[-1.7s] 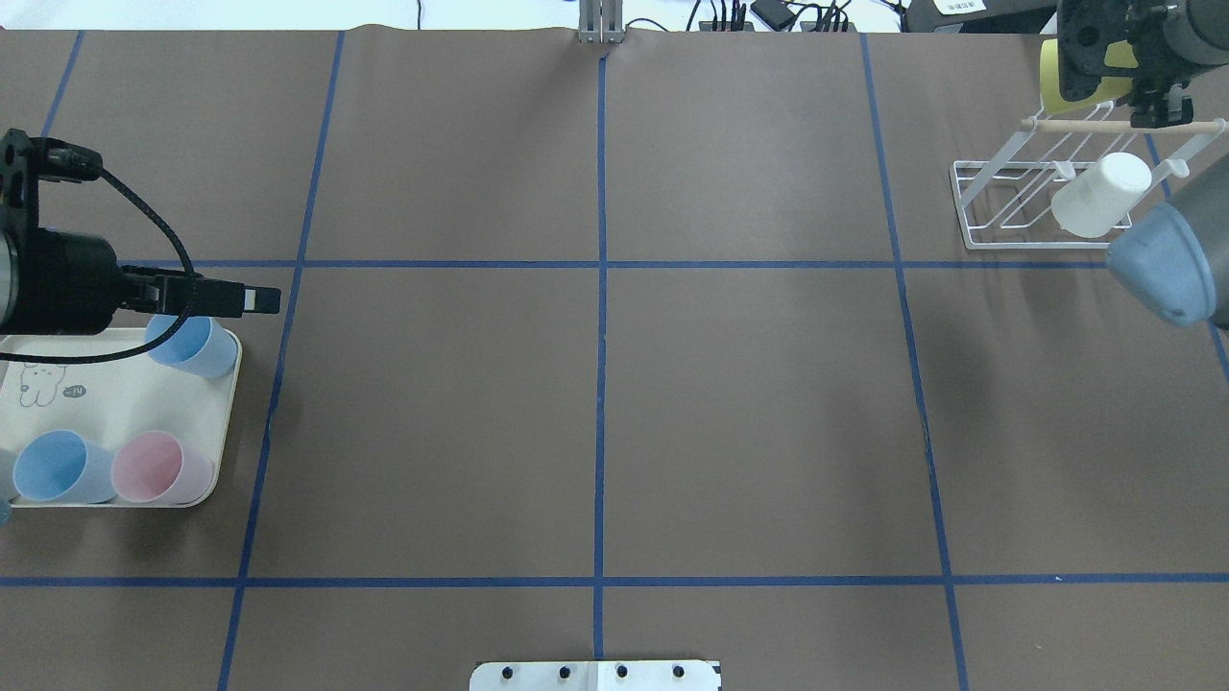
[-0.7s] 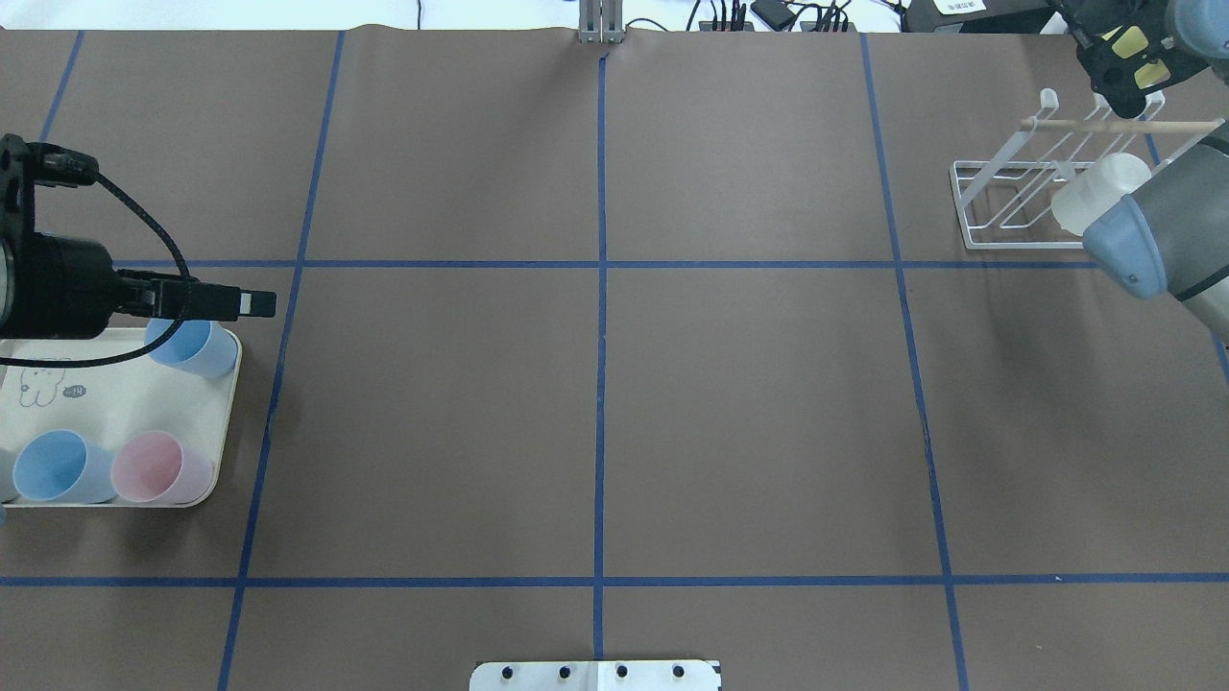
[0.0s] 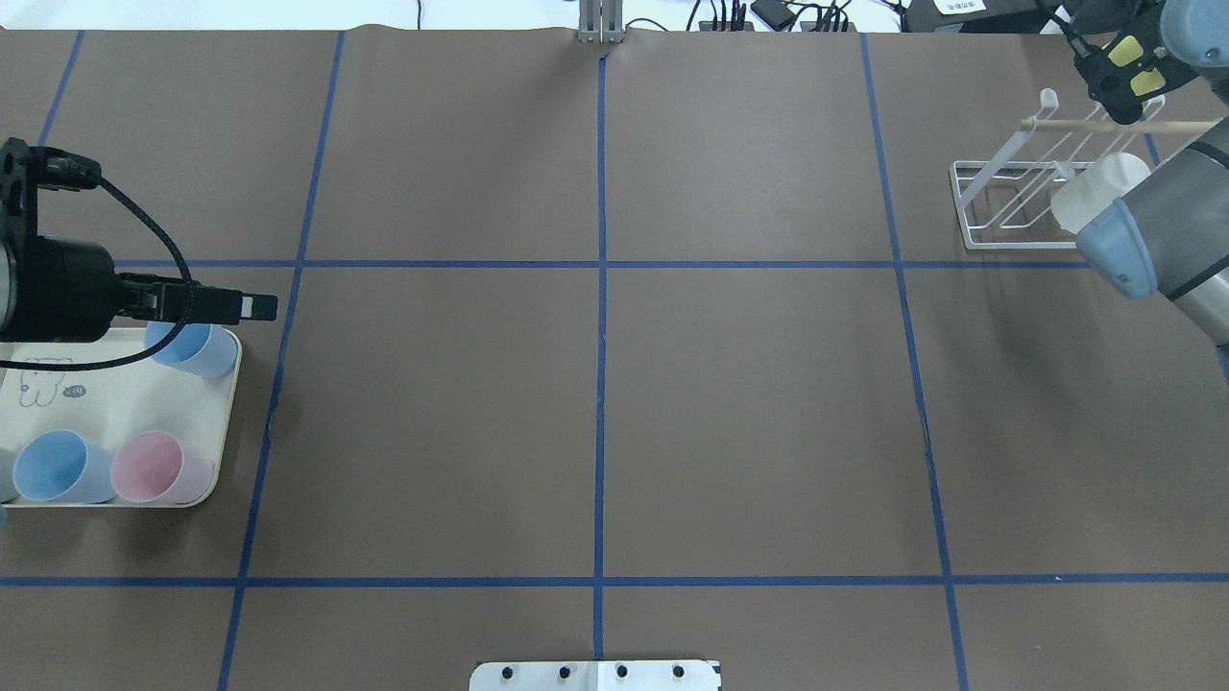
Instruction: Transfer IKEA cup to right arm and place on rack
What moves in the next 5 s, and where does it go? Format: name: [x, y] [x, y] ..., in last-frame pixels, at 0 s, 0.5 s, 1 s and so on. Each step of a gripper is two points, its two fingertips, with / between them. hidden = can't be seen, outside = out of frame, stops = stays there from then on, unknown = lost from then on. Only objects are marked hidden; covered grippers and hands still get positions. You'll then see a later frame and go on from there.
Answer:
yellow cup: [1137, 65] [1122, 78] [1110, 88] [1106, 92] [1102, 96] [1099, 100] [1085, 119] stops
robot's left gripper: [220, 298]/[275, 309] [221, 300]/[276, 311] [223, 301]/[278, 311] [226, 301]/[280, 311] [226, 300]/[280, 311] [227, 301]/[281, 309] [227, 301]/[281, 309] [222, 301]/[277, 309] [159, 294]/[216, 316] [104, 278]/[167, 308] [107, 271]/[172, 297]
robot's right gripper: [1206, 53]/[1173, 10] [1192, 59]/[1160, 17] [1175, 69]/[1144, 27] [1173, 74]/[1141, 33] [1172, 78]/[1140, 38] [1174, 80]/[1141, 40] [1178, 87]/[1135, 33] [1168, 80]/[1127, 17] [1136, 133]/[1135, 52] [1019, 212]/[1060, 139] [926, 269]/[973, 206]

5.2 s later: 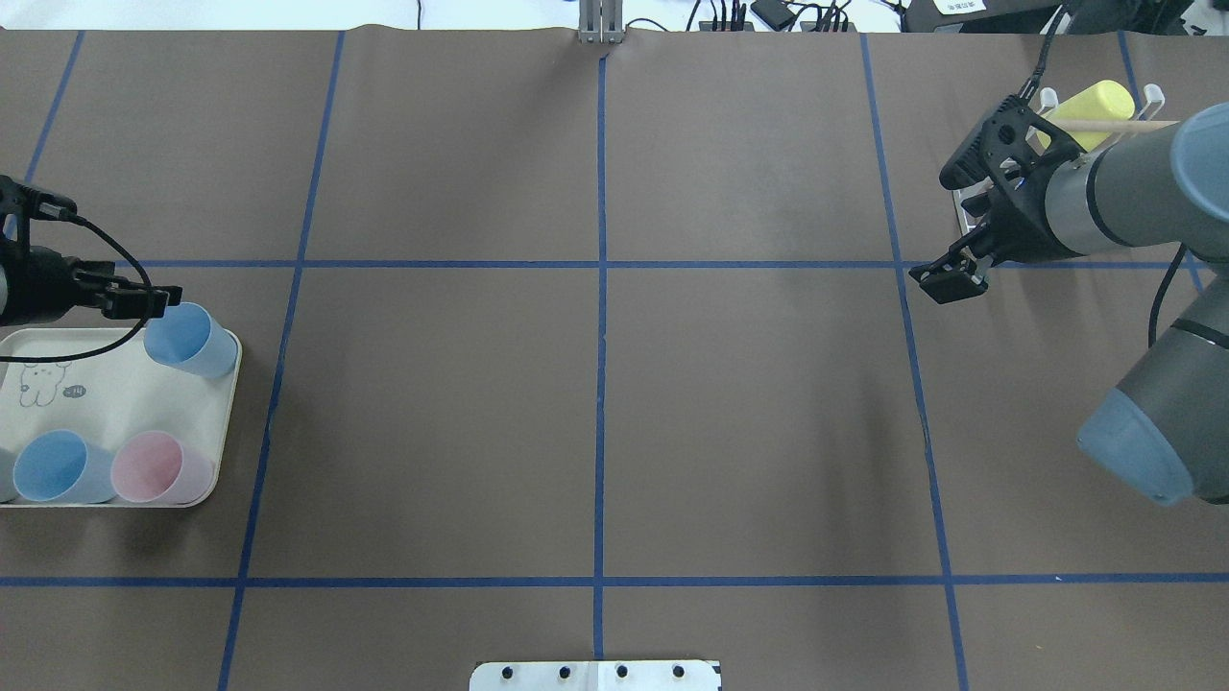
light blue cup: [192, 344] [192, 344] [192, 344] [192, 344] [192, 344] [191, 342] [211, 315] [296, 279] [413, 268] [493, 293] [529, 318]
robot's left gripper: [113, 271]/[176, 296] [116, 276]/[173, 299] [128, 294]/[161, 308] [144, 312]/[176, 327] [159, 322]/[173, 329] [165, 327]/[166, 327] [164, 304]/[165, 304] [243, 267]/[244, 266] [380, 277]/[381, 276] [456, 300]/[457, 299] [489, 325]/[489, 324]
robot's right gripper: [918, 275]/[964, 213] [915, 277]/[961, 215] [913, 278]/[959, 216] [910, 280]/[956, 217] [910, 280]/[956, 218] [902, 285]/[946, 222] [849, 288]/[890, 223] [755, 299]/[797, 230] [636, 327]/[677, 248] [571, 371]/[615, 287] [559, 387]/[602, 301]

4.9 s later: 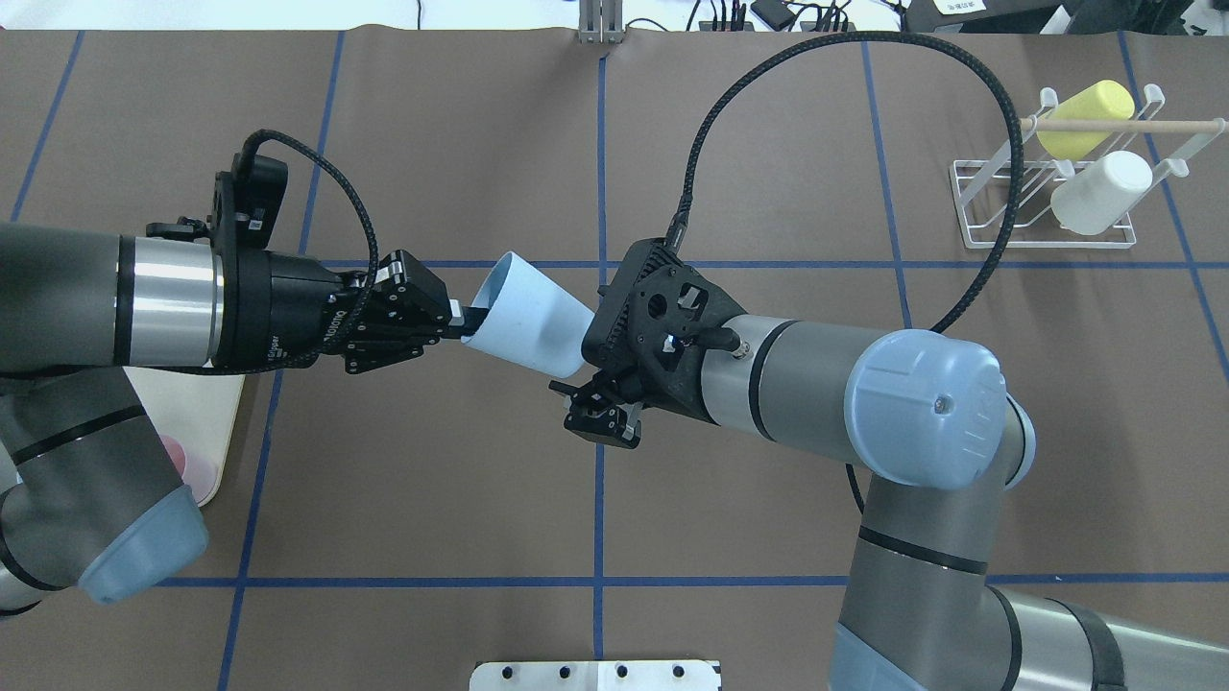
light blue cup: [528, 317] [537, 325] [545, 332] [551, 327] [556, 321] [586, 297] [647, 249] [788, 176] [916, 151] [1075, 131] hidden
robot's left gripper: [487, 323]/[488, 322] [498, 332]/[499, 331] [505, 339]/[506, 338] [505, 340]/[506, 338] [489, 351]/[513, 327] [421, 355]/[467, 316] [342, 349]/[390, 325] [331, 349]/[379, 327] [321, 347]/[372, 335] stops
robot's right gripper: [560, 386]/[603, 300] [551, 389]/[594, 301] [546, 389]/[590, 299] [548, 377]/[581, 309] [551, 377]/[582, 310] [587, 353]/[615, 287] [686, 273]/[708, 209] [828, 215]/[848, 149] [1031, 163]/[1023, 96] [1153, 142]/[1128, 80] [1161, 139]/[1132, 82]

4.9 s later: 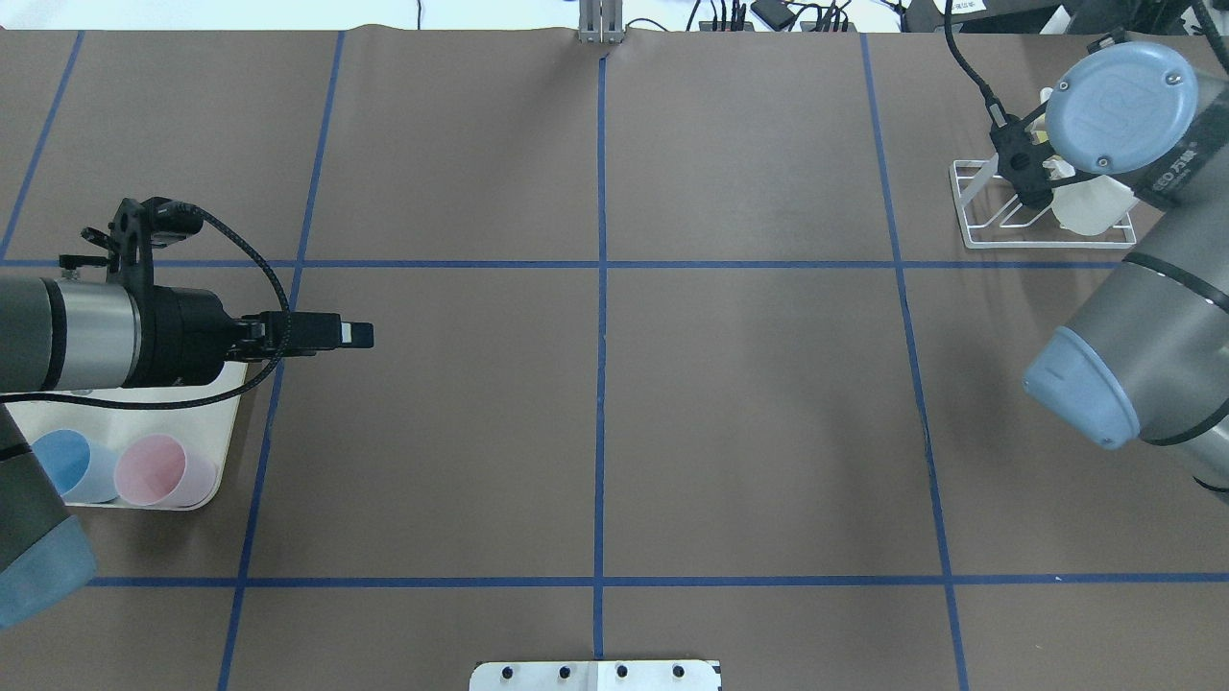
robot's left gripper: [318, 343]/[370, 336] [319, 342]/[372, 335] [321, 341]/[373, 334] [320, 341]/[373, 334] [319, 341]/[372, 334] [319, 341]/[372, 334] [315, 342]/[367, 336] [298, 339]/[350, 336] [178, 313]/[235, 335] outside/[42, 337] outside
robot's right gripper: [1160, 139]/[1131, 82] [1154, 140]/[1124, 86] [1144, 145]/[1114, 94] [1138, 156]/[1107, 106] [1129, 166]/[1098, 117] [1127, 170]/[1096, 122] [1121, 172]/[1085, 113] [1098, 171]/[1062, 99] [1027, 206]/[1023, 122] [917, 287]/[942, 210] [868, 313]/[896, 243]

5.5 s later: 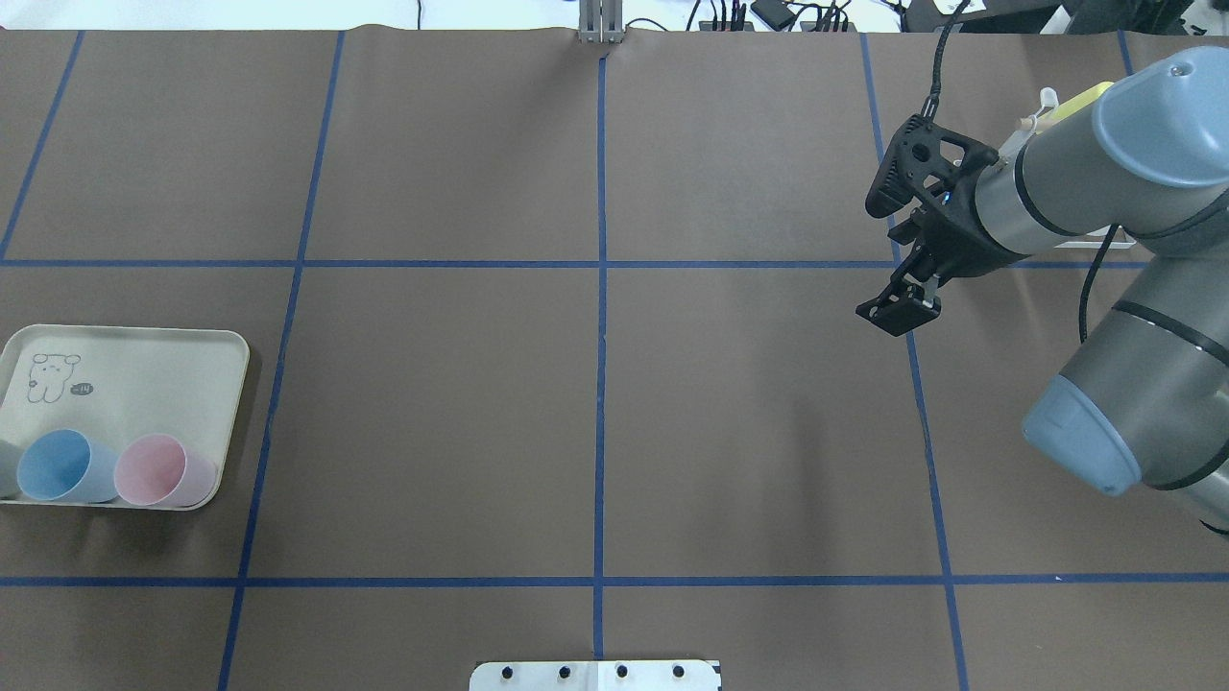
grey cup: [0, 472] [0, 472] [0, 472] [0, 472] [0, 472] [14, 435] [30, 387] [72, 338] [200, 289] [349, 283] [457, 306]
robot's left gripper: outside outside outside outside outside outside outside [2, 302]/[3, 302] [122, 236]/[123, 235] [289, 266]/[290, 265] [408, 285]/[409, 285]
robot's right gripper: [864, 315]/[892, 245] [865, 317]/[892, 247] [868, 318]/[896, 249] [869, 318]/[897, 249] [868, 318]/[896, 249] [865, 320]/[892, 251] [842, 325]/[866, 255] [783, 349]/[803, 275] [727, 375]/[745, 299] [668, 397]/[689, 318] [644, 423]/[662, 341]

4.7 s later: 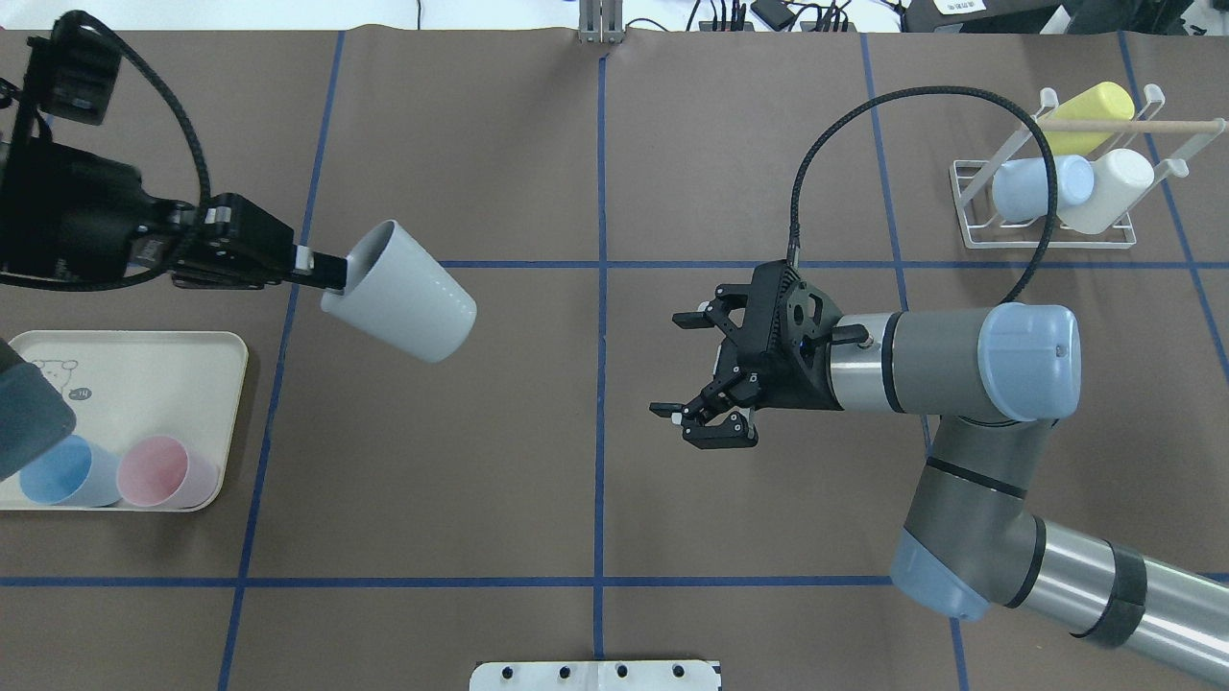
grey cup: [399, 292] [483, 312] [527, 333] [557, 353] [576, 367] [593, 378] [604, 386] stops
robot's left gripper: [338, 274]/[338, 274] [427, 292]/[429, 292] [476, 318]/[478, 318] [500, 337]/[501, 336] [525, 355]/[526, 355] [543, 371]/[544, 370] stops
robot's right gripper: [658, 405]/[678, 325] [639, 429]/[657, 345] [631, 444]/[648, 357] [625, 455]/[641, 364] [622, 460]/[638, 367] [620, 460]/[635, 368] [619, 458]/[634, 369] [618, 457]/[633, 370] stops

